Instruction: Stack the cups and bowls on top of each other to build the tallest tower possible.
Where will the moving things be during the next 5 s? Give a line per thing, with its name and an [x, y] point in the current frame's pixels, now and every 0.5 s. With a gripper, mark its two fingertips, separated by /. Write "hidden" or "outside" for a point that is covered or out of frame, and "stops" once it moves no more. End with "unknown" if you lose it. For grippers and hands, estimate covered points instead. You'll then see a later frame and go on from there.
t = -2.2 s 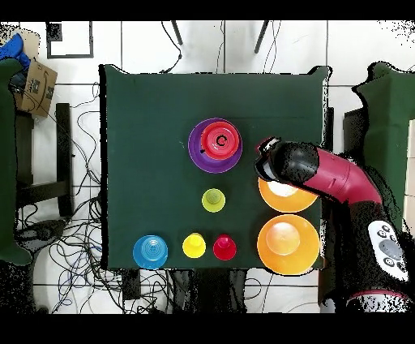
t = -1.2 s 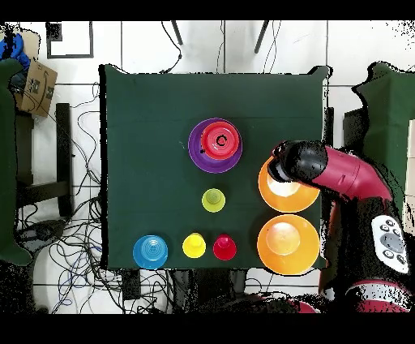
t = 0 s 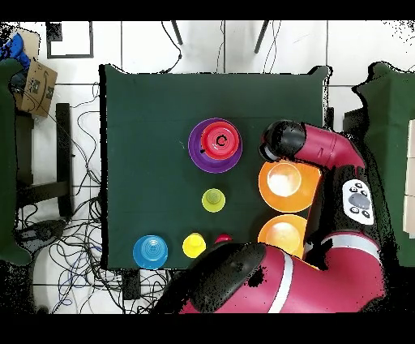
orange bowl: [289, 182] [286, 181] [283, 182] [279, 183] [279, 183] [279, 183] [279, 184] [280, 185] [283, 188] [283, 188] [286, 183]
gripper: [276, 139]/[285, 147] [279, 137]/[288, 146] [283, 139]/[292, 148] [280, 143]/[289, 152] [270, 145]/[278, 153] [264, 153]/[273, 161] [259, 163]/[268, 171] [257, 165]/[263, 171] [266, 167]/[266, 167] [266, 167]/[266, 167] [270, 162]/[270, 162]

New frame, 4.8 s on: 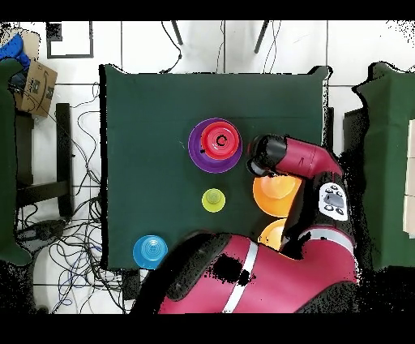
orange bowl: [284, 186] [289, 177] [299, 164] [299, 155] [297, 145] [285, 140] [268, 135] [258, 137] [254, 141] [246, 142] [238, 143]
gripper: [268, 165]/[268, 165] [273, 155]/[273, 155] [277, 143]/[277, 143] [277, 135]/[277, 135] [274, 127]/[274, 127] [261, 122]/[261, 122] [243, 116]/[243, 116] [234, 115]/[234, 115] [228, 122]/[228, 122] [222, 122]/[222, 122] [217, 122]/[217, 122]

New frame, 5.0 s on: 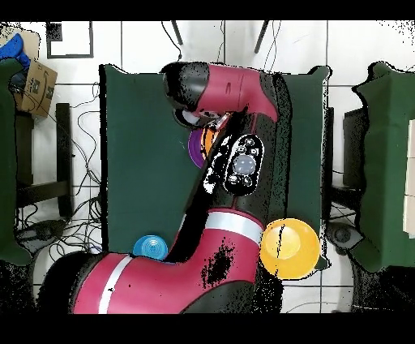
orange bowl: [238, 143] [231, 145] [231, 148] [231, 148] [230, 150] [230, 149] [231, 147] [224, 140] [226, 142] [227, 143] [224, 157]
gripper: [217, 123]/[217, 123] [210, 127]/[210, 127] [207, 133]/[207, 133] [205, 134]/[205, 134] [205, 134]/[205, 134] [204, 134]/[204, 134] [195, 133]/[204, 140] [192, 134]/[201, 142] [192, 135]/[201, 143] [191, 134]/[201, 142] [189, 133]/[199, 141]

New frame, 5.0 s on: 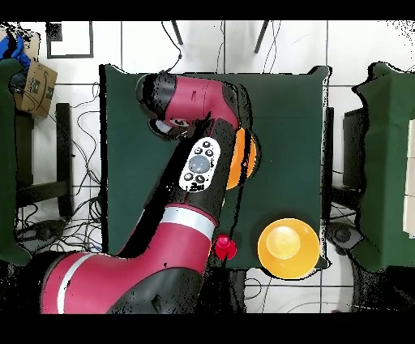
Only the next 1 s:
orange bowl: [224, 157] [204, 173] [190, 168]

